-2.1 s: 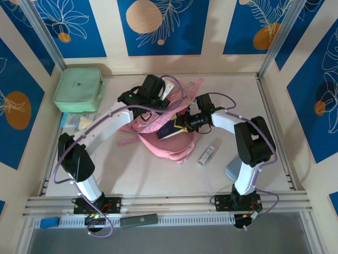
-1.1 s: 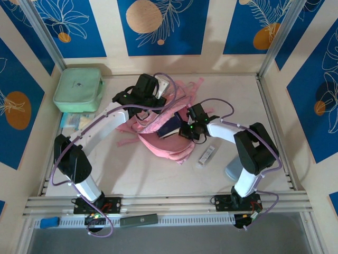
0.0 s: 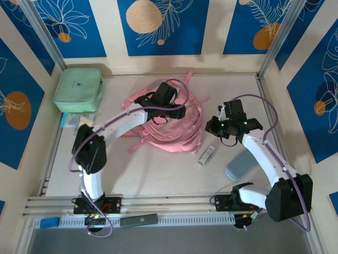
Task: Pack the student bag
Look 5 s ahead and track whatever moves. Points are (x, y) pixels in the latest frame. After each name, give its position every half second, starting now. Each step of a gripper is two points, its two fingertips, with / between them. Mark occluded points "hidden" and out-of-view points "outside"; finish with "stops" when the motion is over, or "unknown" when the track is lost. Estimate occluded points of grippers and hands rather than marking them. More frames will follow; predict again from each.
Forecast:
robot's left gripper: (171, 110)/(182, 112) (138, 137)/(150, 132) (135, 135)/(142, 128) (142, 129)/(142, 129) (144, 131)/(144, 130) (146, 135)/(146, 135) (150, 136)/(150, 136) (150, 135)/(150, 135) (150, 135)/(151, 135) (153, 136)/(153, 136) (156, 136)/(156, 135)
robot's right gripper: (207, 128)/(208, 129) (187, 144)/(191, 144) (178, 151)/(182, 151) (176, 149)/(182, 148) (152, 146)/(161, 145) (158, 141)/(165, 141) (157, 151)/(164, 149) (155, 144)/(161, 144) (172, 144)/(177, 144) (157, 145)/(162, 144) (160, 141)/(166, 141)

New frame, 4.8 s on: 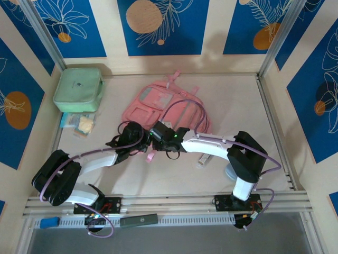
pink backpack: (167, 116) (168, 116) (167, 115) (165, 115) (160, 114) (160, 114) (161, 114) (162, 114) (162, 113) stops
robot's left gripper: (154, 136)/(154, 135) (157, 136)/(157, 136) (155, 134)/(156, 133) (150, 133)/(151, 133) (139, 131)/(139, 130) (145, 129)/(145, 128) (148, 131)/(149, 130) (149, 132)/(149, 132) (147, 132)/(148, 131) (138, 127)/(138, 126) (138, 135)/(142, 125)
robot's right gripper: (158, 143)/(165, 143) (161, 142)/(167, 141) (161, 138)/(163, 138) (167, 143)/(167, 143) (182, 144)/(182, 144) (159, 146)/(162, 146) (164, 140)/(171, 140) (166, 141)/(169, 141) (168, 141)/(169, 140) (182, 145)/(182, 145) (172, 144)/(172, 144)

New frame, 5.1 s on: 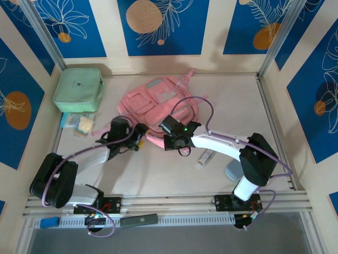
pink backpack: (160, 112) (158, 112) (153, 114) (157, 114) (158, 115) (158, 115) (156, 114) (152, 113) stops
robot's left gripper: (143, 141)/(148, 130) (157, 143)/(161, 136) (143, 137)/(143, 137) (130, 134)/(130, 133) (130, 137)/(137, 128) (142, 149)/(147, 139) (141, 141)/(141, 141) (122, 137)/(125, 134) (129, 146)/(136, 137) (132, 146)/(135, 142) (134, 144)/(134, 144)
robot's right gripper: (172, 144)/(172, 144) (172, 144)/(172, 144) (179, 143)/(179, 143) (169, 148)/(169, 148) (163, 147)/(163, 147) (162, 147)/(162, 147) (165, 145)/(165, 145) (162, 143)/(162, 143) (162, 144)/(168, 142) (152, 147)/(158, 144) (152, 146)/(153, 145)

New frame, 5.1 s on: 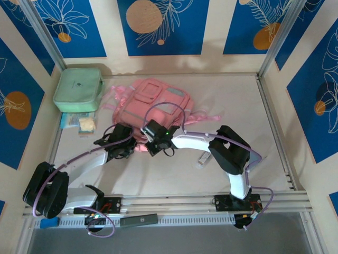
pink backpack: (152, 113) (153, 113) (152, 114) (152, 114) (152, 114) (154, 114) (156, 114) (157, 114) (158, 116) stops
robot's left gripper: (134, 145)/(134, 144) (136, 143)/(137, 143) (133, 143)/(133, 143) (132, 143)/(132, 143) (132, 144)/(132, 143) (132, 143)/(132, 143) (131, 141)/(131, 141) (128, 144)/(131, 139) (140, 145)/(141, 144) (139, 143)/(140, 142) (140, 142)/(140, 141)
robot's right gripper: (151, 147)/(152, 147) (159, 143)/(159, 143) (156, 141)/(156, 141) (156, 145)/(157, 145) (153, 146)/(155, 145) (153, 143)/(153, 143) (164, 140)/(165, 140) (161, 144)/(161, 143) (163, 146)/(163, 146) (156, 147)/(156, 147) (156, 150)/(156, 150)

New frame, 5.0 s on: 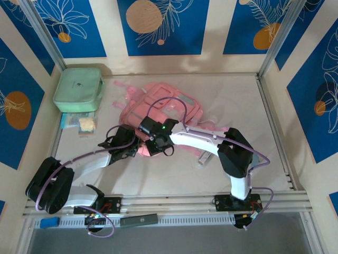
pink backpack: (160, 118) (158, 118) (158, 119) (157, 118) (157, 118) (156, 117) (155, 116) stops
robot's left gripper: (140, 142)/(140, 141) (137, 140)/(137, 139) (131, 140)/(132, 139) (127, 141)/(131, 136) (133, 135)/(138, 130) (133, 136)/(137, 131) (132, 134)/(136, 130) (127, 112)/(132, 106) (143, 113)/(150, 109) (164, 135)/(169, 134) (166, 129)/(171, 127)
robot's right gripper: (156, 150)/(156, 150) (171, 144)/(171, 144) (188, 139)/(189, 139) (181, 135)/(187, 135) (173, 122)/(182, 123) (176, 124)/(186, 128) (177, 123)/(179, 123) (177, 121)/(177, 121) (174, 115)/(175, 115) (173, 120)/(173, 120) (174, 121)/(174, 121)

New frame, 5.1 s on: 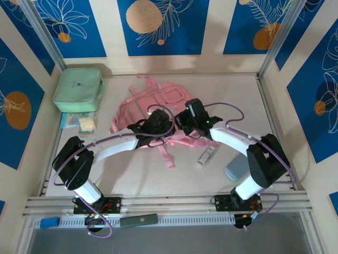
robot's left gripper: (167, 129)/(172, 127) (171, 126)/(171, 126) (162, 129)/(163, 129) (166, 135)/(169, 135) (171, 130)/(177, 128) (170, 126)/(177, 124) (169, 121)/(170, 121) (166, 123)/(167, 123) (151, 127)/(151, 127) (148, 128)/(149, 128) (157, 130)/(157, 130)
robot's right gripper: (175, 121)/(175, 121) (177, 120)/(177, 120) (182, 117)/(182, 117) (181, 115)/(181, 115) (178, 117)/(179, 117) (178, 116)/(178, 116) (178, 115)/(178, 115) (178, 114)/(178, 114) (179, 113)/(179, 114) (175, 107)/(180, 114) (162, 117)/(167, 125)

